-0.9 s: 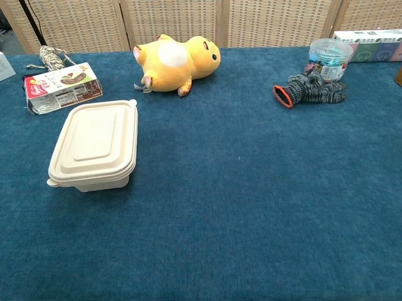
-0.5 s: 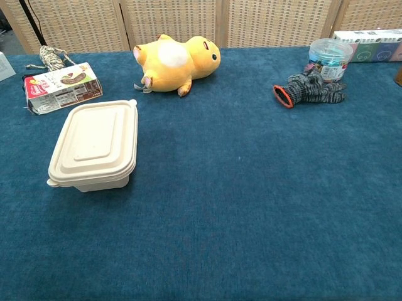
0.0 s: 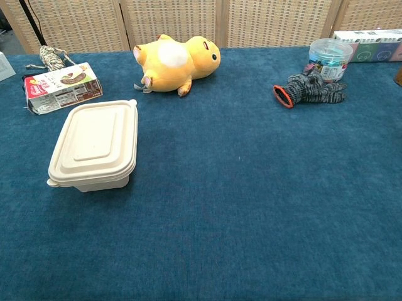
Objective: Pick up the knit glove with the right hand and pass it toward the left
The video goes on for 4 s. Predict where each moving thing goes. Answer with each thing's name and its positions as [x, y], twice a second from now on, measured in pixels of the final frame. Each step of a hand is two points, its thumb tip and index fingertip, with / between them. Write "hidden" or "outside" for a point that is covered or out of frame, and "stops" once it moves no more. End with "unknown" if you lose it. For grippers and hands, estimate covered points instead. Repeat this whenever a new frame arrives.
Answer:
gray knit glove with orange cuff: [308, 90] [308, 90] [308, 90] [308, 90] [307, 90] [290, 87] [259, 80] [230, 75] [221, 71]
left robot hand: outside outside outside outside outside outside [19, 137]/[85, 49] [54, 138]/[121, 53] [90, 142]/[157, 60]
right robot hand: outside [372, 113]/[346, 54] [337, 109]/[317, 59] [319, 108]/[306, 69] [309, 103]/[305, 74] [289, 97]/[288, 68] [257, 91]/[257, 56] [227, 86]/[229, 50] [215, 80]/[222, 44]

